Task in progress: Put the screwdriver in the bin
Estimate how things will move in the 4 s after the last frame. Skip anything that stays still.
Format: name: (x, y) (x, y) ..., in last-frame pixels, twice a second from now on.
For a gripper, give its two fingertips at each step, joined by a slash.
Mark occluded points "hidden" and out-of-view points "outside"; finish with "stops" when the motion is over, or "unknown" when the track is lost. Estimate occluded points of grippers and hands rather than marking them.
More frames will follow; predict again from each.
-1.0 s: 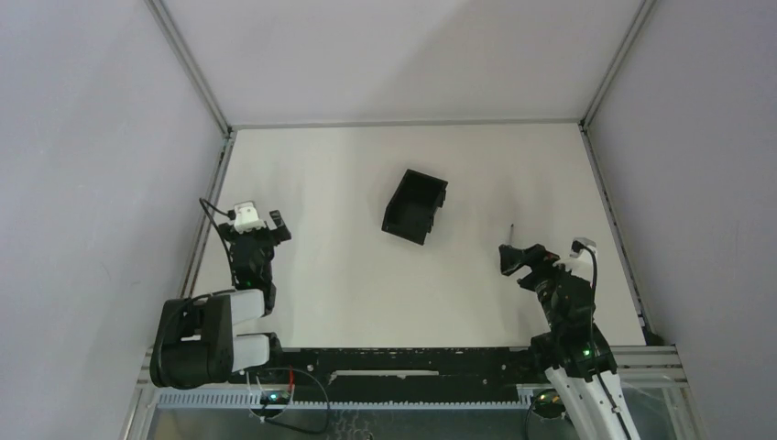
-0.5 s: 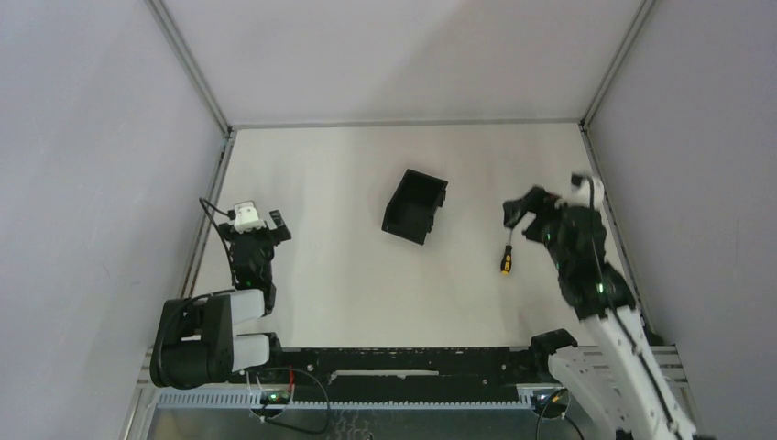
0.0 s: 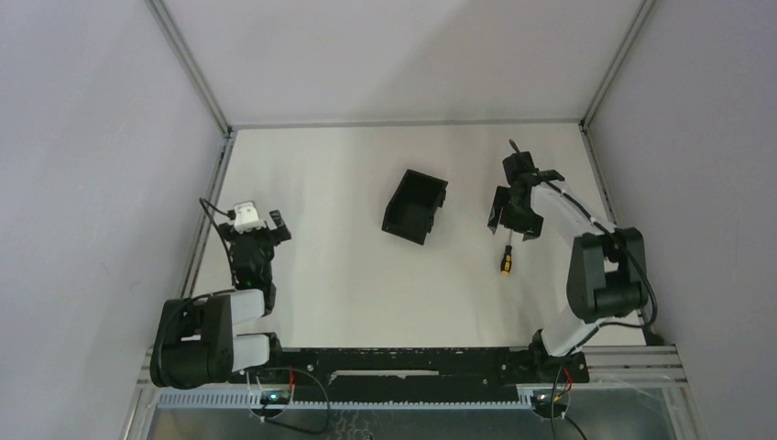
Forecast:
yellow and black screwdriver: (507, 252) (504, 251) (515, 213) (488, 203) (437, 201) (413, 211) stops
right gripper: (492, 232)/(524, 239) (499, 246)/(510, 249) (510, 212)/(517, 215) (483, 203)/(490, 205) (433, 201)/(440, 202) (410, 210)/(418, 210) (416, 192)/(442, 193) (449, 223)/(478, 225) (476, 270)/(500, 276)

